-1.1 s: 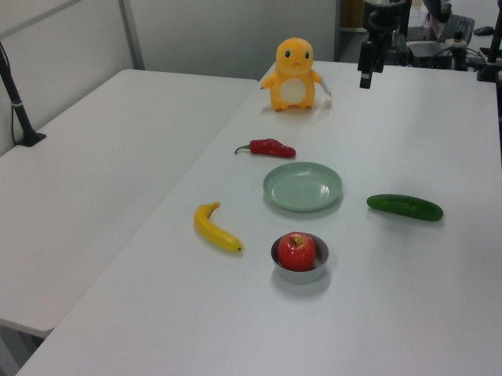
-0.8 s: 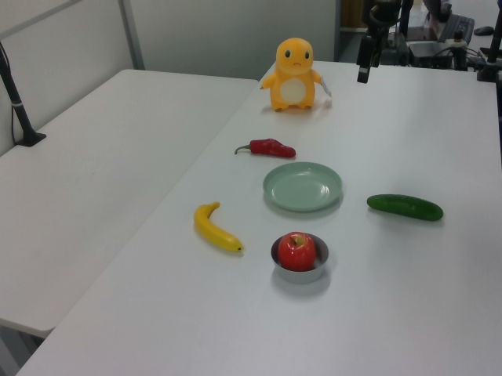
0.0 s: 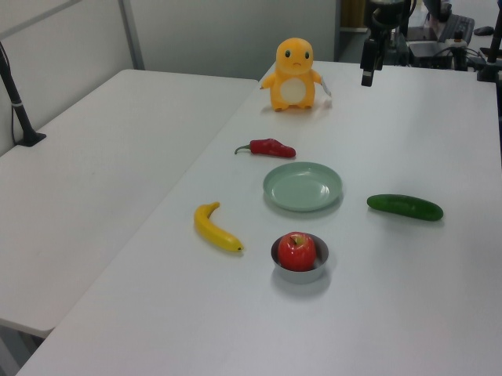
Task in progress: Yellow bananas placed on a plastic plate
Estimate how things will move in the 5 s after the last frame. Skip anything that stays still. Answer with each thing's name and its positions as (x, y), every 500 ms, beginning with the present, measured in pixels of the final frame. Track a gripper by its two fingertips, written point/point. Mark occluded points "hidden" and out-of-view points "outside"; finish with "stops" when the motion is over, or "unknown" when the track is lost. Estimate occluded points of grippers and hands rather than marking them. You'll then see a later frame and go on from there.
gripper: (376, 71)/(366, 86) (378, 75)/(369, 91) (379, 79)/(369, 95) (379, 80)/(370, 96) (373, 95)/(361, 108) (321, 140)/(297, 150) (281, 169)/(250, 171) (252, 194)/(221, 193) (241, 221)/(212, 223) (238, 236)/(210, 241) (229, 241)/(215, 243)

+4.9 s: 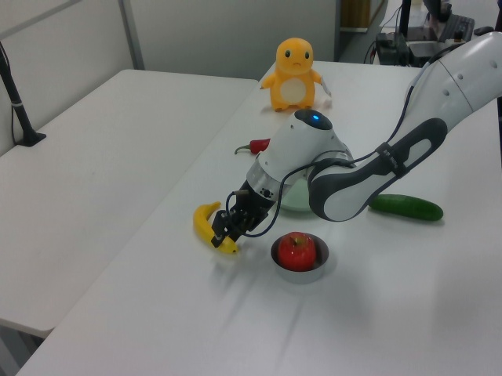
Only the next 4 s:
yellow banana: (211, 230) (211, 230) (209, 220) (218, 192) (262, 169) (289, 170) (299, 185) stops
gripper: (230, 240)/(214, 243) (227, 239)/(217, 242) (225, 235)/(216, 237) (227, 200)/(218, 202) (279, 178)/(270, 181) (308, 178)/(300, 182) (315, 180)/(301, 188) (328, 166)/(306, 182) (361, 109)/(350, 129)

